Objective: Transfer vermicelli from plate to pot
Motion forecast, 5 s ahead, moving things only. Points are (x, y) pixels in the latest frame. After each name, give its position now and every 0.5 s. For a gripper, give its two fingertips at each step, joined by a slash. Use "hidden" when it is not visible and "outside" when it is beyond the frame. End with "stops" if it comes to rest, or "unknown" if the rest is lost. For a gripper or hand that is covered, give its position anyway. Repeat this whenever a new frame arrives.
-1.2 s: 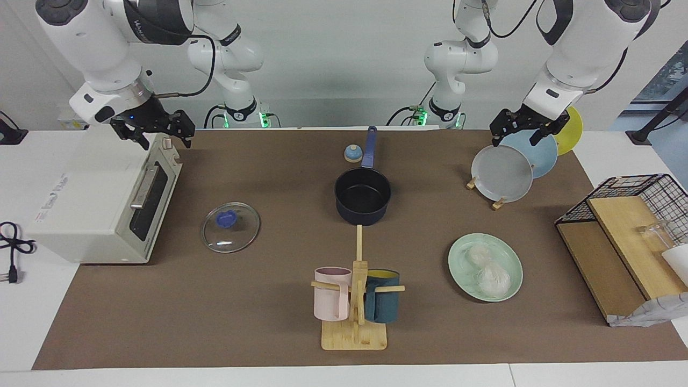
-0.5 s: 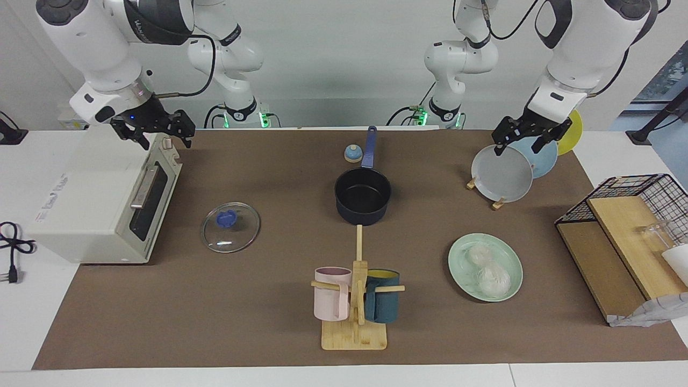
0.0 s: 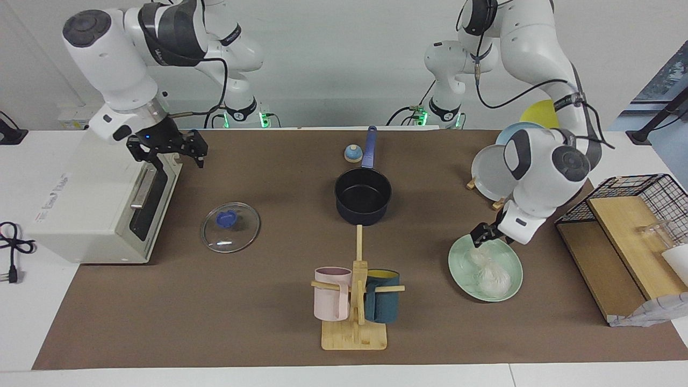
white vermicelli bundle: (489, 271) (489, 271) (489, 270) (481, 242) (407, 196) (360, 185) (364, 198) stops
glass lid with blue knob: (230, 227) (230, 227) (230, 227) (230, 227) (231, 227) (229, 224) (235, 214) (267, 201) (324, 186) (362, 186) (366, 190)
robot's left gripper: (479, 246)/(509, 242) (470, 264)/(499, 262) (474, 265)/(490, 265) (476, 237)/(484, 236) (378, 163)/(387, 162) (355, 177)/(362, 176) (355, 194)/(362, 194) (397, 182)/(428, 178) (484, 157)/(518, 156) (487, 158)/(521, 157) (494, 151)/(528, 148)
robot's right gripper: (164, 170)/(201, 166) (195, 213)/(228, 209) (212, 224)/(242, 218) (214, 226)/(244, 218) (219, 226)/(240, 220) (219, 225)/(240, 218) (213, 213)/(235, 205) (249, 199)/(273, 194) (316, 177)/(339, 175) (358, 182)/(379, 182) (358, 184)/(379, 184)

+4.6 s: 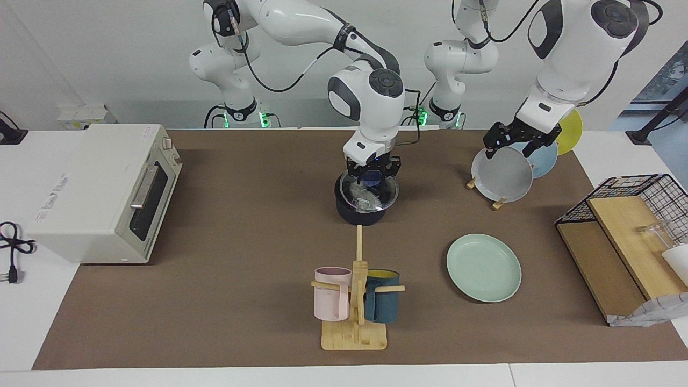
robot's right gripper: (359, 183)/(380, 183) (357, 184)/(378, 185) (357, 185)/(377, 185) (352, 185)/(373, 186) (353, 184)/(373, 186) (353, 185)/(373, 186) (340, 188)/(371, 191) (269, 173)/(304, 174) (173, 150)/(213, 150) (167, 151)/(204, 151) (163, 151)/(201, 152)

